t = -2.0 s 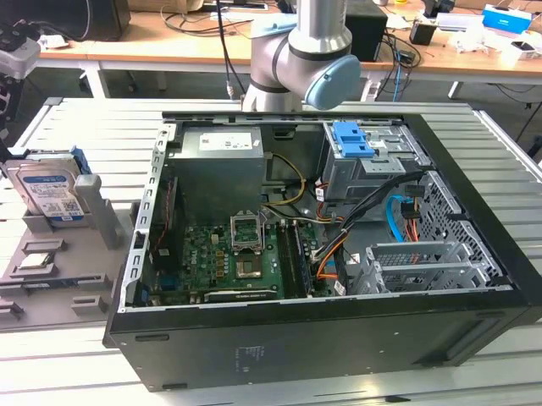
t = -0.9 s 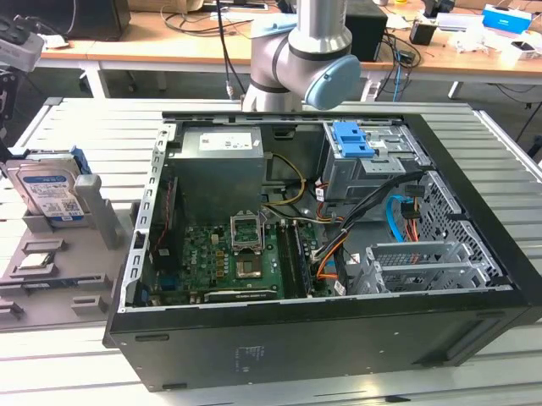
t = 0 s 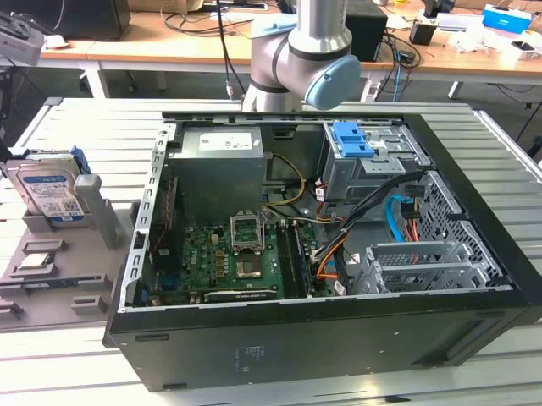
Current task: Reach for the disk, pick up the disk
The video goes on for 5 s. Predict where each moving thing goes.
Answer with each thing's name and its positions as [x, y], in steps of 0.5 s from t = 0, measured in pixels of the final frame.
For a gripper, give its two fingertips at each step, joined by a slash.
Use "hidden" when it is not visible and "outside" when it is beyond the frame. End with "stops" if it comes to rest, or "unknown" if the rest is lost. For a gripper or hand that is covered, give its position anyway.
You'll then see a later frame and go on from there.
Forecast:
black two-finger gripper: [0, 149]/[4, 162] [0, 148]/[4, 162] [0, 148]/[3, 162] [0, 147]/[3, 162] [0, 147]/[3, 162] [0, 147]/[2, 162] [2, 148]/[2, 162] [4, 149]/[1, 162] [6, 149]/[0, 162] [8, 148]/[0, 162] [13, 144]/[0, 162]

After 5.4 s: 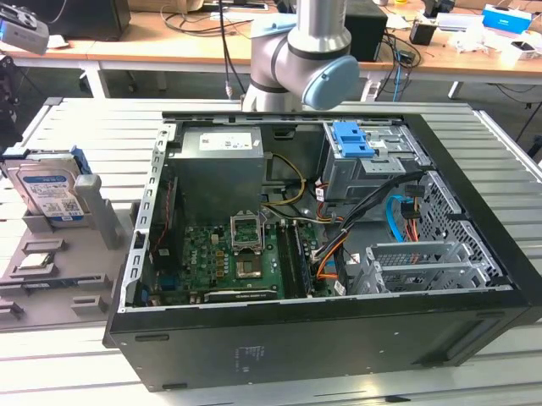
black two-finger gripper: [16, 141]/[0, 162] [21, 141]/[0, 162] [24, 141]/[2, 162] [26, 141]/[6, 162] [30, 149]/[11, 169] [34, 156]/[16, 176] [38, 164]/[22, 184] [39, 168]/[24, 187] [35, 172]/[26, 185] stops

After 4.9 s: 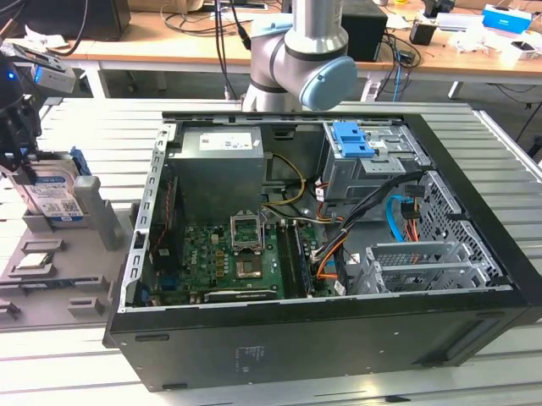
hard disk in blue caddy: [53, 189] [52, 188] [51, 186] [49, 181] [47, 176] [44, 170] [41, 162] [37, 154] [34, 145] [30, 138] [27, 130]
black two-finger gripper: [35, 173]/[26, 184] [34, 172]/[26, 183] [33, 170]/[24, 181] [30, 166]/[21, 177] [27, 161]/[19, 172] [23, 154]/[15, 165] [18, 145]/[10, 156] [12, 136]/[6, 147] [7, 126]/[1, 137] [4, 117]/[0, 128] [2, 107]/[0, 118]

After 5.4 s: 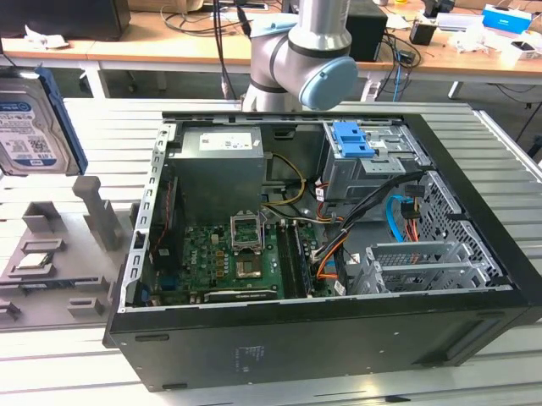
hard disk in blue caddy: [24, 124] [18, 111] [12, 98] [7, 85] [5, 78] [2, 70] [0, 62] [9, 60] [17, 58] [26, 57] [38, 56]

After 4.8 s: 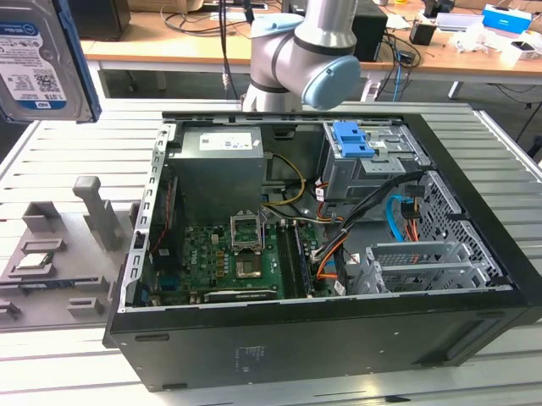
hard disk in blue caddy: [31, 56] [49, 57] [70, 57] [94, 58] [120, 58] [141, 59] [163, 59] [183, 59] [204, 60] [226, 60] [249, 61]
black two-finger gripper: outside [11, 25]/[0, 34] [35, 25]/[25, 34] [63, 26]/[53, 35] [93, 27]/[85, 36] [116, 27]/[109, 37] [139, 28]/[133, 37] [161, 28]/[157, 38] [184, 29]/[180, 38] [206, 29]/[203, 39] [229, 30]/[227, 40]

